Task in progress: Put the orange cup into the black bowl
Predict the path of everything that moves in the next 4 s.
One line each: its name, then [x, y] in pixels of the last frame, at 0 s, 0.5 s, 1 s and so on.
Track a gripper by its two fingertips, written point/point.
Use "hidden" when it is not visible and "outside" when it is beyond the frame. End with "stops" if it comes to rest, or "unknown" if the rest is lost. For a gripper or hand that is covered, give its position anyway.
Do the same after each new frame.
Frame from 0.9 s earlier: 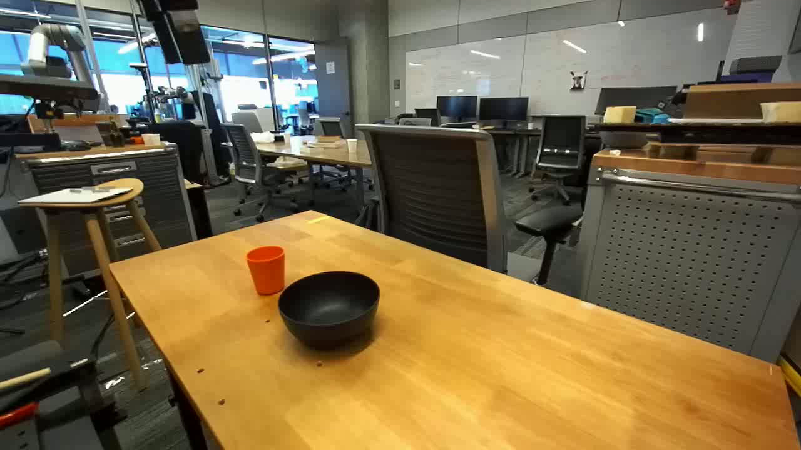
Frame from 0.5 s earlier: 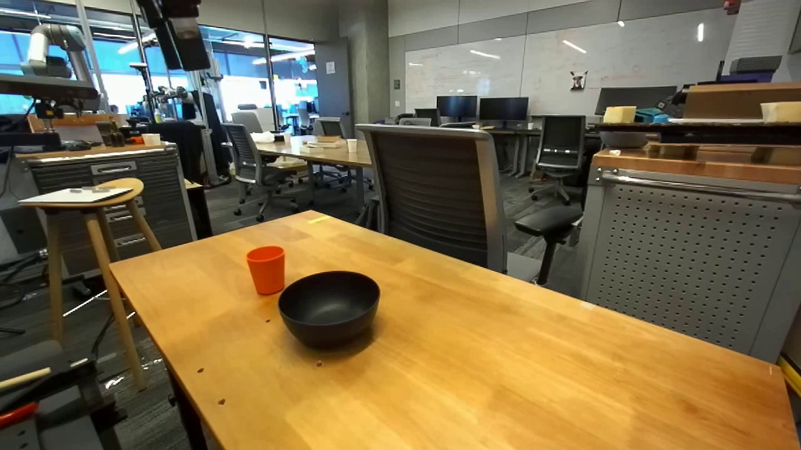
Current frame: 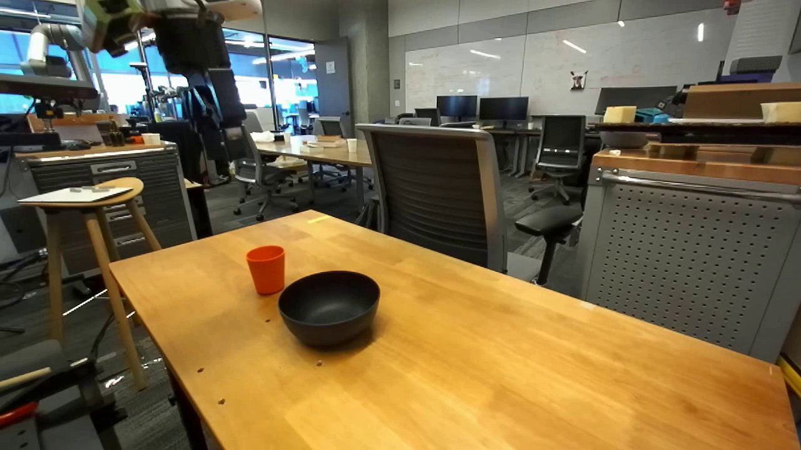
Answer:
orange cup: [267, 270] [267, 270] [268, 269] [270, 270] [279, 257] [303, 246] [317, 280] [316, 308] [320, 309]
gripper: [238, 158]/[218, 159] [266, 227]/[242, 225] [297, 266]/[274, 261] [293, 275]/[283, 270] [278, 261]/[278, 260] [311, 223]/[310, 222] [315, 274]/[315, 273] [317, 307]/[316, 306] [328, 292]/[322, 281]

